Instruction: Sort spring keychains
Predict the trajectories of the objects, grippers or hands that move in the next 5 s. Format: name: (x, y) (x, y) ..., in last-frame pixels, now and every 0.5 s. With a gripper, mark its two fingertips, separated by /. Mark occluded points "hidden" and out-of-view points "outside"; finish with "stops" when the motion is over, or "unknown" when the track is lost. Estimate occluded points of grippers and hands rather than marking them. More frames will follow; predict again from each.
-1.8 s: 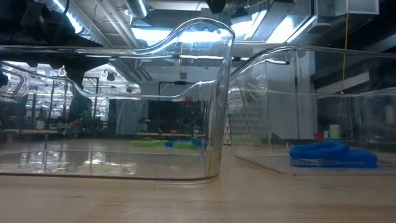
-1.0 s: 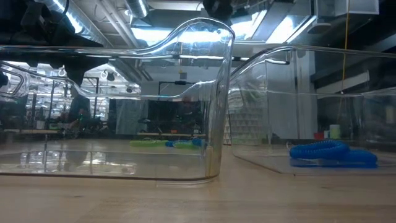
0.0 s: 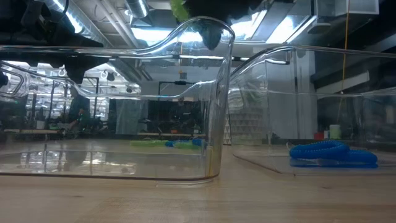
green spring keychain: (187, 5) (175, 55) (162, 106) (150, 156) stops
robot's right gripper: outside outside outside/(176, 2) (178, 34)/(179, 41) (184, 80)/(184, 83) (191, 110)/(192, 112) (197, 114)/(201, 118) (198, 112)/(202, 117) (212, 112)/(216, 116) (211, 112)/(214, 115) (214, 115)/(215, 118)

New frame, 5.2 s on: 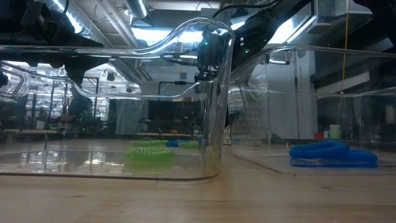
blue spring keychain: (208, 142) (208, 142) (212, 143) (217, 144) (206, 114) (184, 69) (183, 48) (191, 24) (202, 6) (226, 9) (252, 20)
robot's right gripper: (214, 115)/(216, 118) (216, 119)/(218, 122) (217, 128)/(218, 130) (220, 129)/(220, 130) (203, 97)/(203, 97) (178, 52)/(178, 52) (173, 30)/(173, 31) outside outside outside outside

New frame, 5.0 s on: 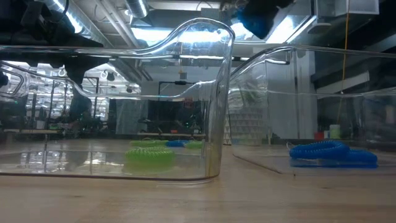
blue spring keychain: (252, 20) (283, 37) (325, 35) (337, 38) (347, 68) (355, 117) (364, 159) (366, 161) stops
robot's right gripper: outside outside outside outside outside outside/(333, 15) outside outside outside (198, 31)/(199, 50) (181, 68)/(189, 79)

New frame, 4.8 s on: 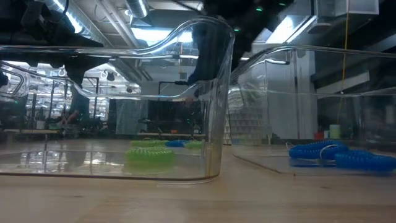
green spring keychain: (196, 145) (196, 145) (196, 145) (196, 145) (196, 145) (198, 145) (199, 145) (198, 144) (191, 125) (181, 81) (194, 47)
robot's right gripper: (194, 61)/(200, 74) (175, 87)/(184, 95) (195, 117)/(204, 121) (199, 119)/(206, 122) (201, 118)/(201, 122) (207, 125)/(206, 127) (207, 133)/(207, 135) (206, 134)/(206, 134) (201, 104)/(201, 104) (184, 54)/(184, 54) (192, 21)/(192, 22)

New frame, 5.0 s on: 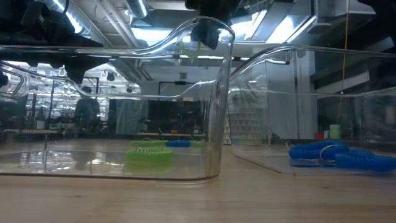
green spring keychain: (194, 47) (189, 29) (184, 12) hidden hidden (176, 4) (184, 44) (177, 163) stops
robot's right gripper: (192, 21)/(192, 22) (198, 21)/(198, 22) outside outside outside outside outside outside outside outside outside

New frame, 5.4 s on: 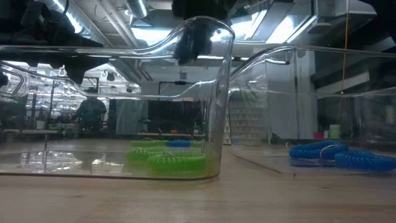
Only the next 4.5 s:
blue spring keychain: (178, 144) (178, 144) (178, 144) (179, 143) (180, 143) (182, 142) (184, 143) (185, 134) (177, 96) (168, 50)
robot's right gripper: (177, 34)/(180, 45) (199, 86)/(196, 92) (191, 92)/(184, 94) (188, 106)/(181, 108) (180, 121)/(178, 122) (188, 129)/(188, 133) (190, 132)/(190, 132) (190, 129)/(190, 129) (171, 82)/(171, 82) (161, 24)/(161, 24)

